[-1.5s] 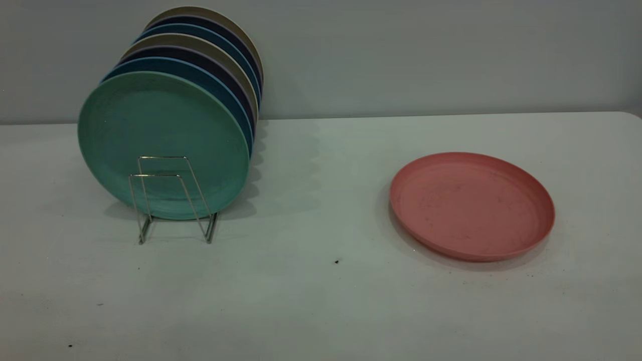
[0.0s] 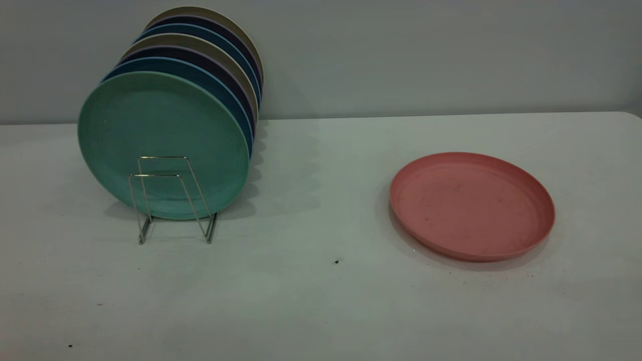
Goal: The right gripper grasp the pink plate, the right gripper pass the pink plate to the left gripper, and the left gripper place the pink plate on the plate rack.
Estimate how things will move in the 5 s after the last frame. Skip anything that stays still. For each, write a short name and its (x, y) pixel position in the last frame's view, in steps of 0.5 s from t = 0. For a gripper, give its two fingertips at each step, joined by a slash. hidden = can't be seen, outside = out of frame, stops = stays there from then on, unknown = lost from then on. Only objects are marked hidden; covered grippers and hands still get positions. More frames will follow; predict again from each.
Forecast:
pink plate: (471, 207) (471, 207) (471, 207) (471, 207) (471, 207) (471, 207) (471, 207) (446, 202) (418, 198) (393, 197) (389, 195)
robot's left gripper: outside outside outside outside (157, 83)/(196, 80) (280, 131)/(319, 130) (293, 144)/(332, 143) (294, 143)/(333, 142) (297, 153)/(336, 148) (310, 178)/(340, 169) (321, 171)/(326, 170)
robot's right gripper: outside outside outside (605, 170)/outside (545, 179)/(586, 191) (545, 204)/(579, 219) (521, 215)/(550, 232) (516, 222)/(516, 223) (487, 203)/(488, 203) (453, 204)/(454, 204) (452, 182)/(454, 184)

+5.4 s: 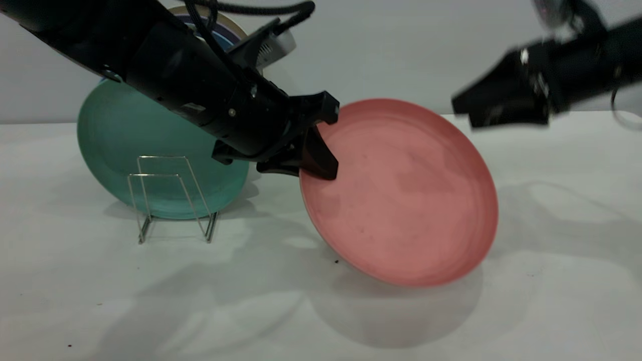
pink plate: (399, 193) (339, 94) (131, 19) (78, 46) (97, 69) (108, 82) (113, 93) (126, 125) (141, 151) (152, 161) (154, 161)
robot's left gripper: (329, 173)/(333, 171) (281, 47)/(284, 48) outside outside outside (94, 3)/(93, 8) (102, 24)/(101, 29) (115, 56)/(114, 61) (126, 63)/(124, 81) (126, 55)/(124, 80) (114, 24)/(116, 48)
robot's right gripper: (456, 104)/(470, 119) outside outside outside outside outside stops

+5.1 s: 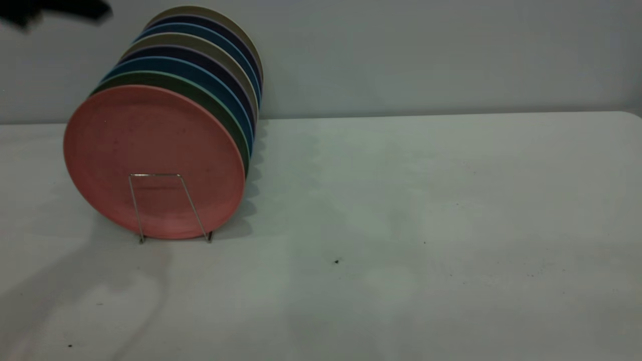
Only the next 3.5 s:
robot's left gripper: outside/(104, 8) outside outside outside outside outside outside outside

